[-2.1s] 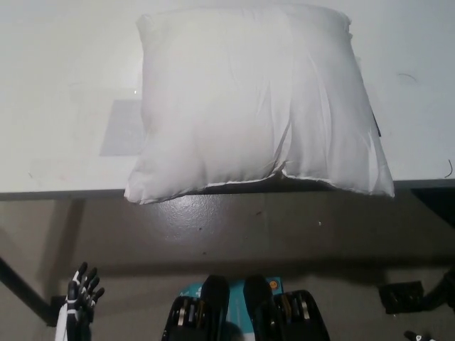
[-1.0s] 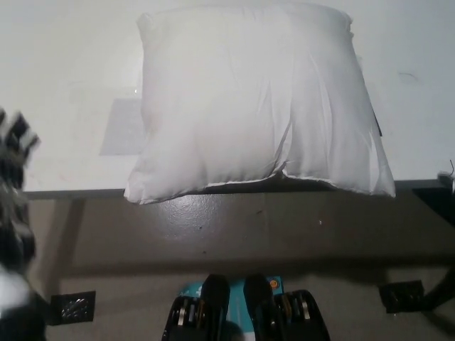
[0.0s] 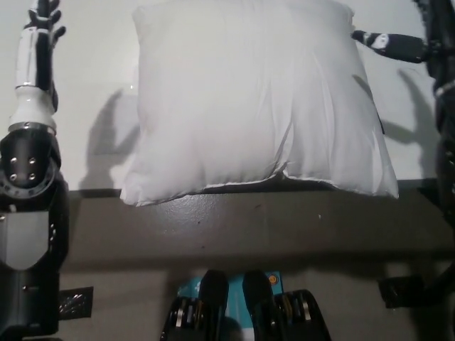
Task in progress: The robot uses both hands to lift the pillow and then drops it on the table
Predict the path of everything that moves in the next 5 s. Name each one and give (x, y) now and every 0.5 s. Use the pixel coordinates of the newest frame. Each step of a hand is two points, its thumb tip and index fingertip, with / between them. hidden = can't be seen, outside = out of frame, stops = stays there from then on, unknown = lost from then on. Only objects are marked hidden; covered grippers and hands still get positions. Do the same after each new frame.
white pillow: (255, 99) (255, 99) (255, 99) (260, 99) (267, 87) (277, 85) (276, 85) (273, 79) (277, 76) (287, 48) (301, 6)
left hand: (43, 0)/(47, 0) (73, 9)/(75, 8) (109, 90)/(109, 86) (112, 90)/(113, 88) (159, 55)/(159, 61) (185, 67)/(181, 76) (185, 77)/(181, 86) (181, 76)/(178, 84) (180, 62)/(177, 73) (181, 9)/(179, 20) (183, 0)/(179, 0)
right hand: (353, 35)/(412, 0) (337, 38)/(395, 0) (343, 72)/(395, 26) (352, 90)/(397, 77) (359, 82)/(395, 75) (364, 82)/(392, 73) (360, 71)/(387, 62) (356, 50)/(379, 42) (358, 56)/(378, 50) (376, 48)/(392, 38) (414, 2)/(430, 0)

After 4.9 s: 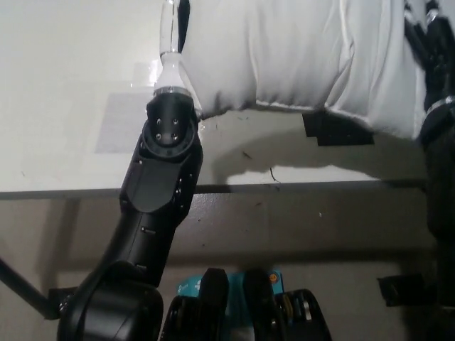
white pillow: (299, 7) (310, 1) (307, 0) (288, 47) (271, 86) stops
left hand: (185, 0)/(181, 0) (176, 0)/(174, 0) (173, 0)/(171, 0) (176, 0)/(176, 0) (172, 12)/(169, 14) (151, 50)/(150, 50) (130, 58)/(130, 45) (81, 133)/(84, 104) (79, 269)/(91, 242) (88, 298)/(100, 272) (80, 298)/(91, 273)
right hand: (405, 2)/(425, 0) (447, 0)/(450, 0) (442, 0)/(454, 0) (372, 28)/(407, 3) (321, 66)/(363, 23) (319, 76)/(360, 35) (343, 107)/(384, 53) (421, 217)/(443, 189) (438, 300)/(454, 293) (431, 315)/(454, 313) (428, 311)/(454, 308)

